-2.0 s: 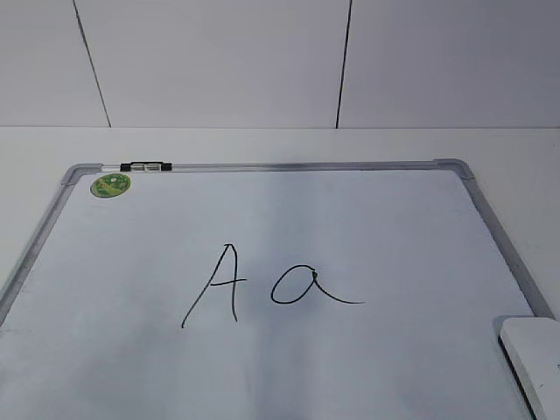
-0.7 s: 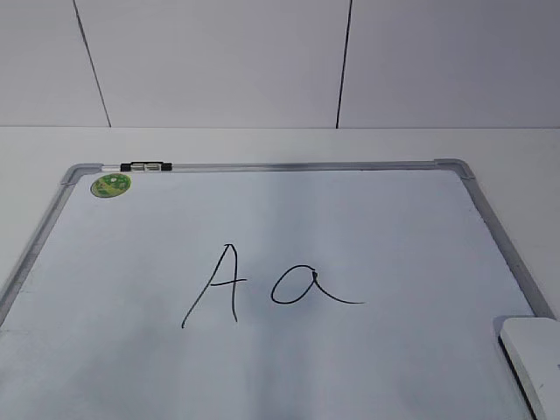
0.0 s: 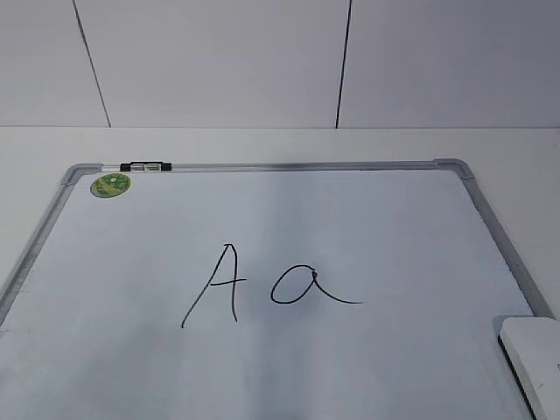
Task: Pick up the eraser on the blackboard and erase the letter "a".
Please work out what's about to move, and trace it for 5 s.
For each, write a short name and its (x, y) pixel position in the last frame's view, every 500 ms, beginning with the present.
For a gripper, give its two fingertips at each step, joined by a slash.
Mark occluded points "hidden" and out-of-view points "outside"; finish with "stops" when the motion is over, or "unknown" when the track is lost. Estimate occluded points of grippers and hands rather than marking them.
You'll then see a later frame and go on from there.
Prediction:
robot's right gripper: outside outside outside outside outside outside outside outside (558, 359)/outside (548, 376)/outside (549, 389)/outside

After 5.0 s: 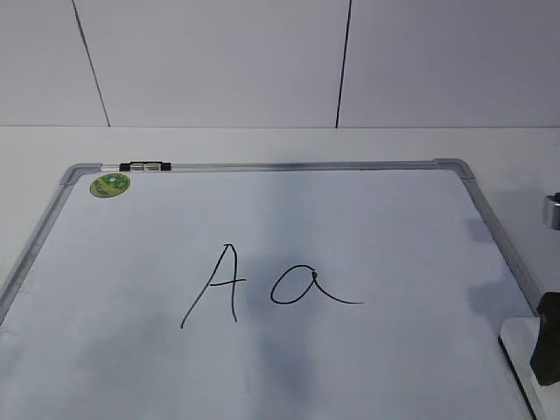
robot's right gripper: (549, 389)/outside (542, 386)/outside (538, 377)/outside (534, 378)/outside (539, 401)/outside (539, 384)/outside (538, 387)/outside (536, 396)/outside (531, 403)/outside stops

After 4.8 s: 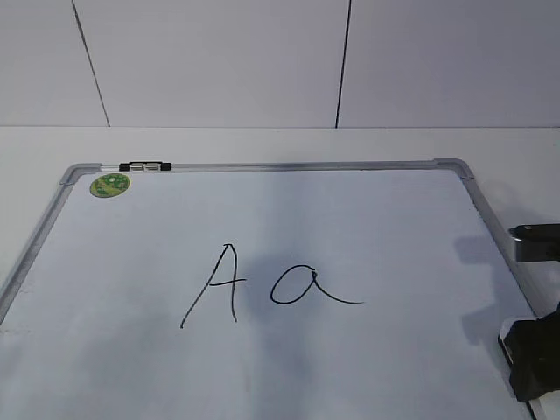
white board eraser: (553, 380) (553, 380) (553, 380) (558, 361) (558, 350) stops
robot's left gripper: outside outside outside outside outside outside (12, 233)/(39, 234) (33, 247)/(58, 249) (39, 260)/(61, 261) (46, 267)/(62, 267) (53, 267)/(58, 267)
robot's right gripper: (525, 403)/outside (530, 402)/outside (530, 402)/outside (541, 374)/outside (554, 371)/outside (554, 371)/outside (554, 372)/outside (551, 368)/outside stops

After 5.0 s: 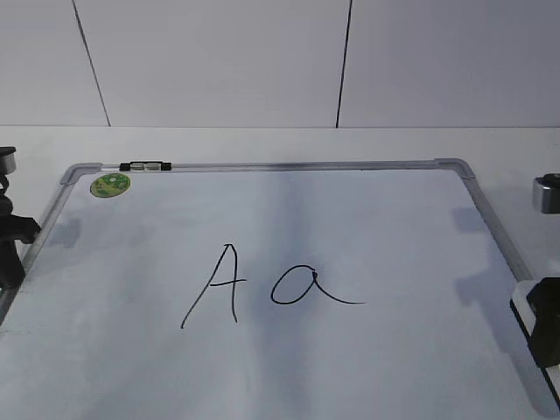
white board eraser: (558, 346) (494, 316) (429, 286) (369, 266) (323, 277) (304, 289) (323, 280) (336, 274) (317, 293) (313, 314) (326, 315)
robot's right gripper: (549, 368)/outside (517, 366)/outside (438, 275)/(487, 263) (341, 272)/(385, 251) (309, 286)/(350, 266) (275, 303)/(313, 279) (295, 296)/(332, 270) (316, 282)/(354, 261) (270, 323)/(306, 290) (289, 331)/(325, 297) (297, 332)/(334, 298)

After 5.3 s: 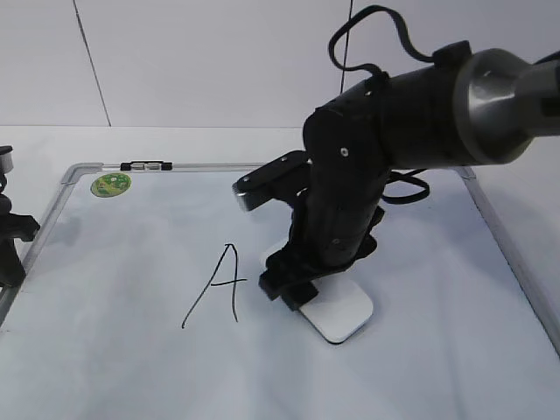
white board eraser: (317, 291) (397, 251) (434, 211) (489, 207) (500, 250) (492, 264) (490, 260) (491, 255) stops
robot's left gripper: (51, 268)/(54, 267) (51, 268)/(54, 267) (51, 268)/(54, 267) (49, 268)/(53, 267) (49, 268)/(53, 267) (49, 268)/(54, 267) (49, 268)/(54, 267) (49, 268)/(54, 267) (49, 268)/(54, 267) (48, 268)/(54, 268) (35, 258)/(62, 259)
robot's right gripper: (290, 307)/(326, 275) (372, 255)/(411, 237) (400, 220)/(445, 202) (457, 210)/(507, 195) (471, 257)/(520, 247) (467, 265)/(514, 259) (460, 260)/(508, 255) (470, 254)/(520, 248) (472, 254)/(523, 248) (487, 214)/(543, 207) (540, 149)/outside

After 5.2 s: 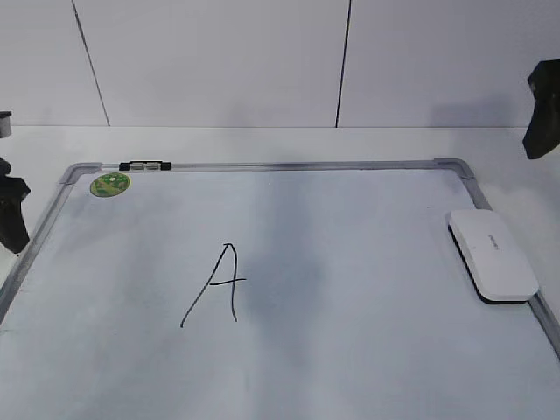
robot's left gripper: (29, 234)/(63, 235) outside/(19, 119) outside outside outside outside outside outside outside stops
robot's right gripper: (543, 155)/outside outside outside outside outside outside outside outside outside stops

